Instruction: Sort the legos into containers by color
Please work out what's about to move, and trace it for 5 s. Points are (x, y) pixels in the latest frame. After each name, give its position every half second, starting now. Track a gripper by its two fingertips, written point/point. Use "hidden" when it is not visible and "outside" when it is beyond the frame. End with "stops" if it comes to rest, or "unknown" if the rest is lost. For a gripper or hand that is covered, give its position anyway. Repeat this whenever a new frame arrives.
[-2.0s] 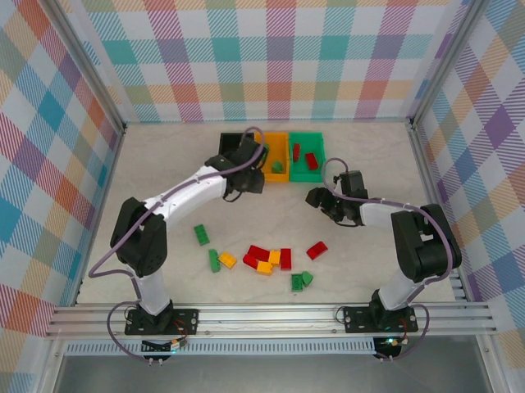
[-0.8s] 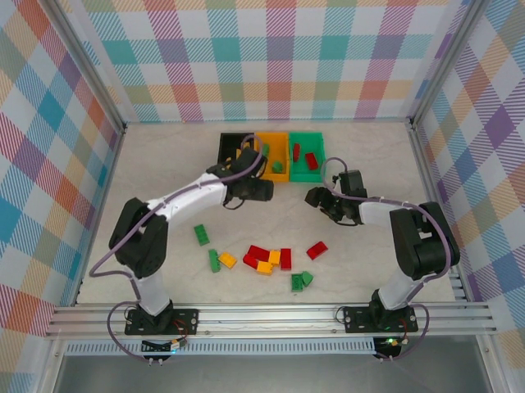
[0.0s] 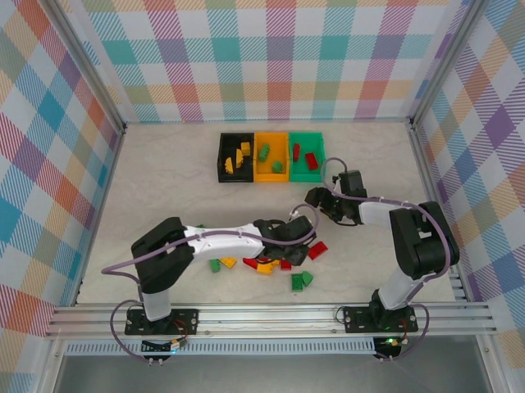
robot's left gripper: (283, 241)/(299, 251) (277, 248)/(294, 256) (279, 246)/(296, 254) (284, 243)/(301, 250) (281, 243)/(297, 248) (285, 249)/(299, 254) (287, 253)/(304, 260) (287, 250)/(305, 257) (281, 262)/(297, 268) (284, 264)/(298, 270) (285, 263)/(296, 266)

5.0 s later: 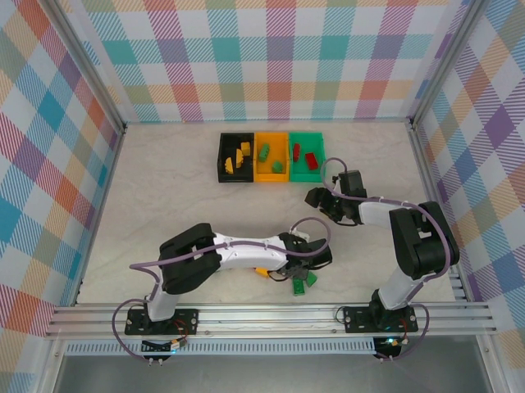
red rectangular lego brick: hidden hidden (317, 250) (317, 250) (317, 250) (317, 250) (317, 250) (316, 250) (310, 249) (302, 247) (302, 221)
robot's left gripper: (285, 264)/(295, 267) (287, 259)/(296, 261) (288, 211)/(296, 212) (303, 152)/(311, 152) (283, 174)/(304, 174) (261, 185)/(281, 181) (261, 192)/(281, 190) (260, 191)/(279, 189) (259, 189)/(278, 187) (254, 189)/(274, 186) (254, 190)/(274, 188)
robot's right gripper: (308, 200)/(320, 208) (308, 199)/(320, 208) (314, 195)/(328, 204) (315, 195)/(329, 203) (315, 195)/(328, 204) (296, 198)/(311, 204) (312, 232)/(331, 234) (306, 249)/(326, 251) (294, 249)/(314, 248) (296, 247)/(303, 246) (298, 206)/(305, 206)

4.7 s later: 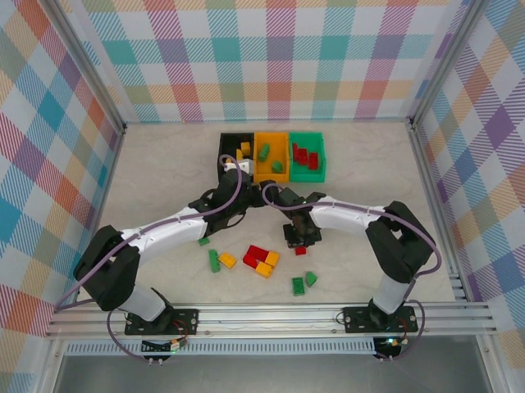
red rectangular lego brick: (299, 246) (304, 204) (308, 163) (310, 149) (310, 149) (310, 149) (310, 149) (310, 149) (310, 149) (310, 149) hidden
robot's left gripper: (255, 189)/(274, 186) (252, 192)/(272, 190) (243, 194)/(264, 192) (236, 192)/(257, 188) (236, 193)/(257, 189) (239, 190)/(260, 187) (240, 191)/(260, 187) (241, 192)/(261, 188) (241, 193)/(261, 189) (233, 196)/(254, 191) (222, 198)/(243, 191)
robot's right gripper: (294, 244)/(302, 243) (306, 179)/(312, 180) (297, 139)/(311, 141) (292, 188)/(308, 187) (309, 251)/(326, 252) (310, 270)/(327, 272) (302, 272)/(319, 273) (307, 280)/(319, 280) (303, 270)/(312, 269) (283, 228)/(290, 228) (275, 171)/(282, 172)

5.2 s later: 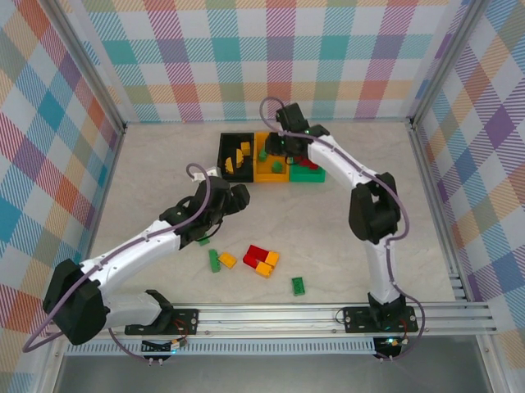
green rectangular lego brick: (298, 286) (298, 286) (298, 286) (298, 286) hidden hidden hidden hidden (273, 156) stops
robot's left gripper: (220, 198)/(241, 191) (211, 198)/(233, 190) (215, 199)/(236, 191) (222, 199)/(243, 191) (228, 200)/(248, 193) (229, 200)/(249, 193) (227, 199)/(247, 192) (224, 202)/(245, 195) (216, 204)/(237, 196) (212, 204)/(234, 196) (210, 205)/(232, 199)
robot's right gripper: (269, 148)/(277, 149) (267, 148)/(282, 148) (277, 197)/(292, 194) (297, 268)/(314, 264) (291, 284)/(307, 281) (292, 286)/(300, 284) (278, 251)/(286, 250) (272, 174)/(279, 174) (270, 144)/(283, 143) (268, 166)/(282, 163) (281, 207)/(295, 203)

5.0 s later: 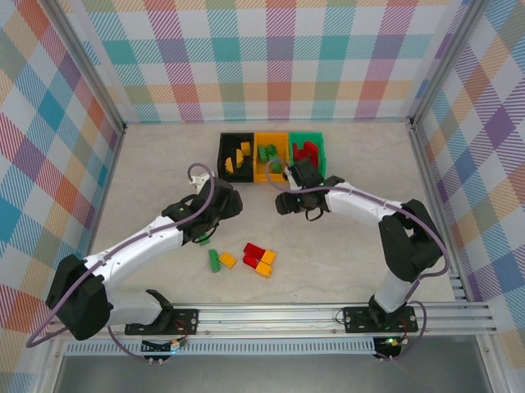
green rectangular lego brick: (201, 234) (201, 234) hidden hidden hidden hidden hidden (269, 167) stops
robot's left gripper: (210, 205)/(233, 199) (196, 226)/(219, 221) (192, 239)/(213, 234) (202, 236)/(210, 233) (206, 226)/(214, 224) (248, 180)/(256, 178) (262, 154)/(270, 153) (255, 165)/(272, 163) (229, 221)/(248, 220) (195, 257)/(212, 254) (203, 257)/(216, 254)
robot's right gripper: (280, 206)/(295, 203) (280, 210)/(294, 206) (279, 209)/(294, 204) (279, 209)/(294, 205) (281, 206)/(296, 203) (298, 200)/(314, 201) (298, 199)/(314, 200) (298, 199)/(313, 200) (296, 201)/(311, 202) (294, 205)/(310, 206) (294, 205)/(310, 206)

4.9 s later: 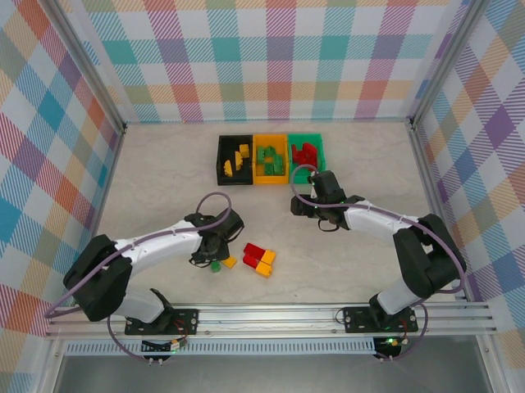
long green lego piece: (214, 260) (215, 257) (234, 216) hidden hidden (270, 159) stops
yellow lego brick: (268, 257) (268, 257) (268, 257) (268, 257) (268, 257) (268, 257) hidden hidden hidden hidden (277, 264)
robot's left gripper: (203, 256)/(217, 254) (208, 255)/(215, 253) (225, 214)/(232, 213) (267, 162)/(273, 162) (258, 153)/(273, 152) (258, 190)/(274, 190) (254, 229)/(270, 233) (264, 249)/(280, 256) (265, 246)/(281, 252) (266, 250)/(281, 256) (278, 250)/(292, 256)

